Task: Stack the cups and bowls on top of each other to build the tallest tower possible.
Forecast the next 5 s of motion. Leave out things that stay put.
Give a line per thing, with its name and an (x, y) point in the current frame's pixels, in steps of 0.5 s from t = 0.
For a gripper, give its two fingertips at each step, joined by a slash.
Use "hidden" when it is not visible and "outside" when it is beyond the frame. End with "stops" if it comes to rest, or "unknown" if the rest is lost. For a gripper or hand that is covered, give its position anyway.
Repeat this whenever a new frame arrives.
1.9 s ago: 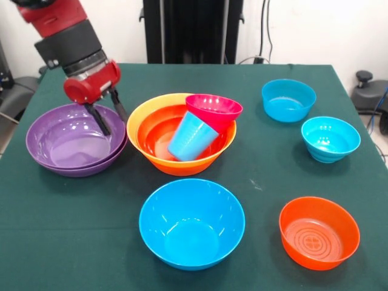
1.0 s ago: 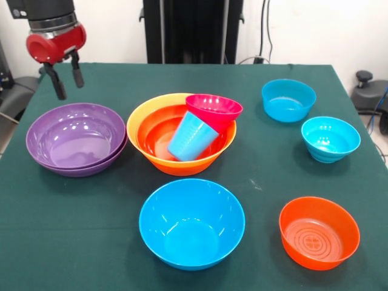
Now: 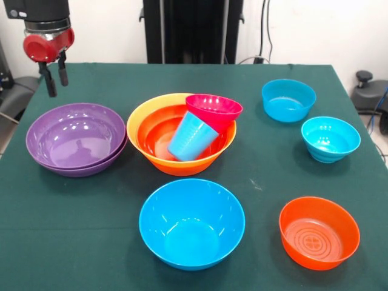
nested purple bowls: (76, 139) (76, 139) (76, 139) (76, 139) (76, 139) (76, 139) (76, 139) (72, 138) (73, 136) (60, 102) (58, 61)
gripper: (68, 84)/(59, 93) (70, 82)/(69, 90) (78, 89)/(79, 96) (80, 97)/(79, 104) (73, 103)/(70, 110) (73, 111)/(71, 117) (81, 122)/(80, 126) (84, 122)/(84, 123) (93, 120)/(92, 120) (91, 94)/(91, 94) (72, 53)/(72, 53)

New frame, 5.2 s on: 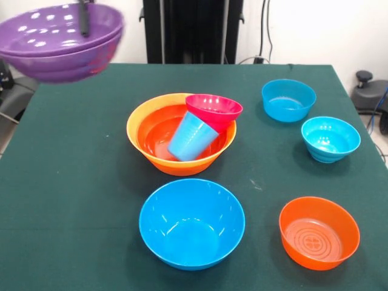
nested purple bowls: (60, 42) (109, 52) (118, 63) (135, 76) (181, 81) (197, 87) (183, 94) (160, 103) (151, 106) (130, 101) (125, 100)
gripper: (83, 39)/(83, 39) (149, 38)/(148, 37) (162, 50)/(161, 50) (176, 64)/(175, 63) (217, 66)/(217, 66) (247, 65)/(247, 65) (222, 78)/(222, 78) (201, 95)/(200, 95) (192, 99)/(191, 99) (175, 94)/(174, 94) (170, 89)/(169, 89)

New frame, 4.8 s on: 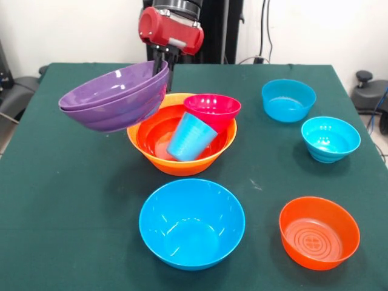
nested purple bowls: (116, 97) (140, 104) (166, 119) (119, 115) (109, 99) (132, 97) (132, 90) (112, 85) (112, 88) (121, 96) (130, 107)
large orange bowl: (181, 134) (181, 134) (181, 134) (179, 132) (150, 135) (132, 128) (136, 141) (141, 159) (142, 164) stops
light blue cup: (190, 138) (190, 138) (190, 138) (173, 139) (136, 133) hidden (129, 132) (127, 154) (126, 161) stops
small pink bowl: (212, 112) (212, 112) (212, 112) (186, 109) (168, 114) (159, 116) (161, 127) (166, 155) (168, 164) stops
large blue bowl: (192, 224) (192, 224) (192, 224) (192, 224) (192, 224) (192, 224) (192, 224) (206, 242) (210, 247) stops
gripper: (165, 90)/(164, 90) (186, 94)/(185, 94) (211, 105)/(210, 105) (163, 112)/(162, 112) (145, 104)/(144, 104) (169, 105)/(168, 105) (171, 97)/(170, 96) (153, 85)/(152, 85) (154, 85)/(153, 85) (165, 92)/(164, 92) (175, 103)/(174, 103)

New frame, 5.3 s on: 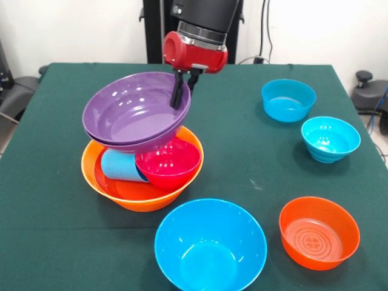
nested purple bowls: (136, 112) (156, 120) (151, 123) (140, 129) (147, 132) (151, 134) (140, 136) (124, 138) (124, 138) (126, 138) (133, 139)
gripper: (182, 108)/(181, 108) (202, 114)/(202, 114) (201, 117)/(200, 117) (184, 124)/(183, 124) (187, 128)/(187, 128) (183, 129)/(183, 129) (180, 131)/(179, 131) (173, 133)/(172, 133) (172, 133)/(171, 133) (173, 134)/(172, 133) (180, 134)/(179, 134)

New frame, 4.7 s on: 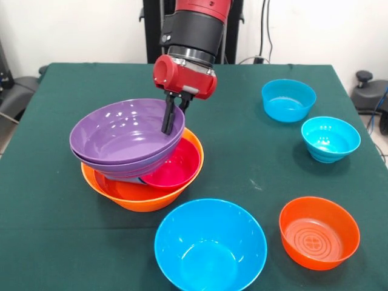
nested purple bowls: (127, 138) (137, 139) (150, 140) (158, 141) (159, 148) stops
gripper: (175, 134)/(174, 134) (182, 134)/(181, 134) (193, 137)/(192, 137) (202, 143)/(202, 143) (208, 144)/(200, 143) (226, 147)/(206, 145) (230, 144)/(209, 142) (217, 114)/(194, 111) (208, 87)/(185, 85) (248, 83)/(228, 85) (286, 78)/(268, 82)

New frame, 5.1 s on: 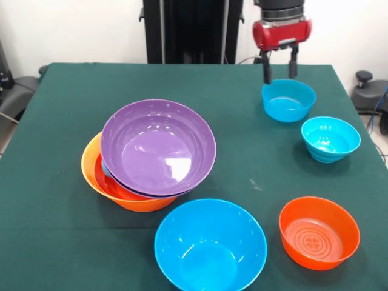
small translucent blue bowl: (289, 101) (289, 101) (289, 101) (283, 95) (279, 94) (283, 96) (286, 103) (286, 103) (286, 102) (297, 99) (286, 86)
gripper: (292, 77)/(274, 82) (294, 82)/(277, 87) (271, 93)/(255, 96) (262, 98)/(246, 100) (260, 98)/(244, 101) (262, 98)/(246, 101) (271, 98)/(255, 101) (275, 100)/(259, 102) (277, 102)/(261, 105) (278, 106)/(274, 107) (265, 94)/(265, 94)

